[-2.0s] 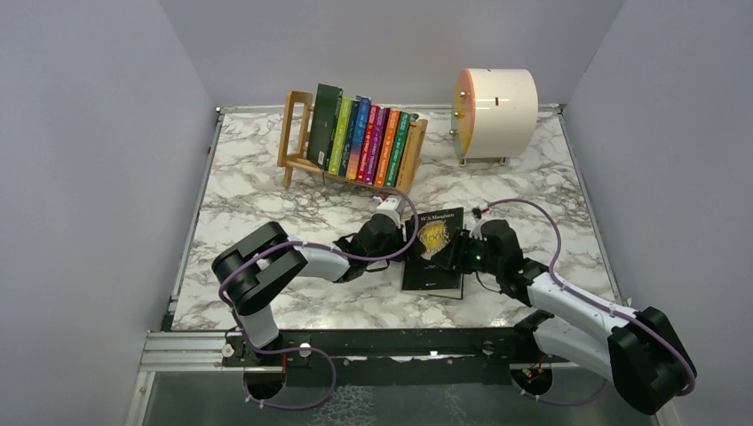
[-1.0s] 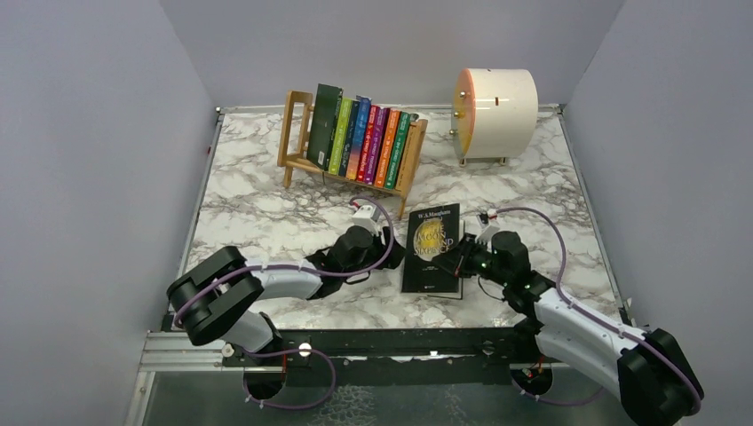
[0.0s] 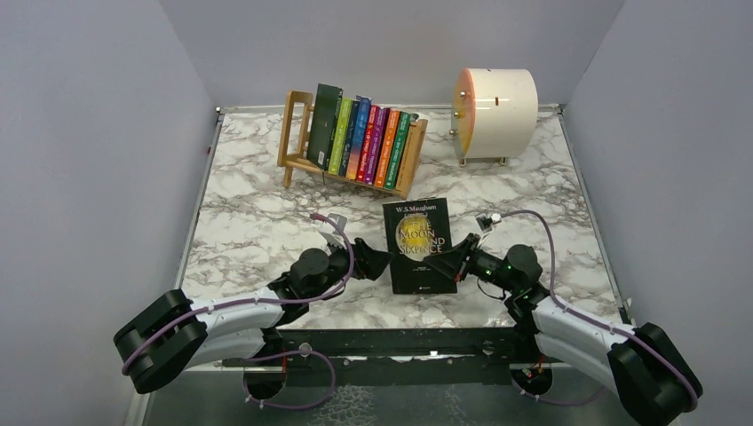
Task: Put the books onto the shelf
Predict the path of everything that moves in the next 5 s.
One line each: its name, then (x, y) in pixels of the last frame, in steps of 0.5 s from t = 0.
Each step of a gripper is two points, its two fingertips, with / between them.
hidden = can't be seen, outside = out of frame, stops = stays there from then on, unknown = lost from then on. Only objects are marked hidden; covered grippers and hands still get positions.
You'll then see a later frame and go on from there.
black Maugham book: (420, 246) (402, 242) (390, 239) (383, 227) (385, 214) (397, 201) (409, 193) stops
robot's left gripper: (373, 248)/(393, 253) (376, 240)/(394, 246) (374, 233)/(388, 238) (377, 222)/(383, 224) (380, 207)/(387, 210) (393, 191)/(401, 195) (409, 174)/(413, 180) (412, 173)/(414, 178) (412, 178)/(413, 183) (414, 180)/(414, 187) (410, 189)/(409, 196)
robot's right gripper: (424, 257)/(425, 257) (410, 252)/(410, 252) (397, 249)/(397, 248) (392, 239)/(391, 239) (393, 227)/(392, 226) (400, 216)/(400, 215) (410, 206)/(411, 205) stops

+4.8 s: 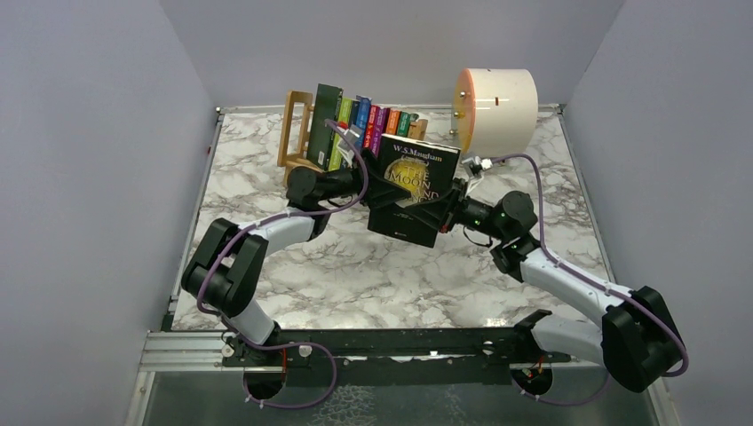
black Maugham book: (414, 191) (412, 194) (411, 195) (411, 192) (412, 186) (404, 177) (375, 145) (330, 106) (303, 108) (305, 116) (310, 121)
robot's left gripper: (412, 185)/(411, 192) (404, 194)/(402, 200) (403, 198)/(402, 201) (403, 195)/(402, 197) (405, 186)/(405, 189) (392, 176)/(393, 179) (370, 156)/(372, 158) (315, 96)/(321, 97) (296, 109)/(302, 109) (300, 119)/(305, 120) (303, 123)/(308, 124)
robot's right gripper: (406, 206)/(407, 205) (409, 210)/(410, 209) (409, 208)/(409, 207) (408, 207)/(408, 206) (413, 203)/(416, 194) (419, 200)/(426, 191) (434, 193)/(446, 186) (439, 198)/(453, 193) (438, 200)/(452, 195) stops

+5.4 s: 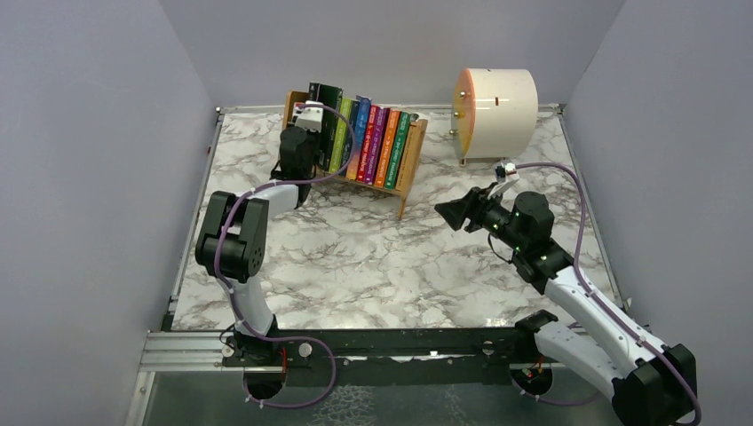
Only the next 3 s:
robot's left gripper: (307, 125)/(312, 126) (315, 121)/(320, 122) (314, 117)/(329, 120) (309, 109)/(330, 111) (279, 105)/(320, 102) (286, 116)/(326, 114) (287, 106)/(327, 105)
robot's right gripper: (437, 205)/(450, 201) (438, 209)/(451, 206) (438, 212)/(450, 209) (439, 212)/(451, 209) (438, 213)/(456, 213) stops

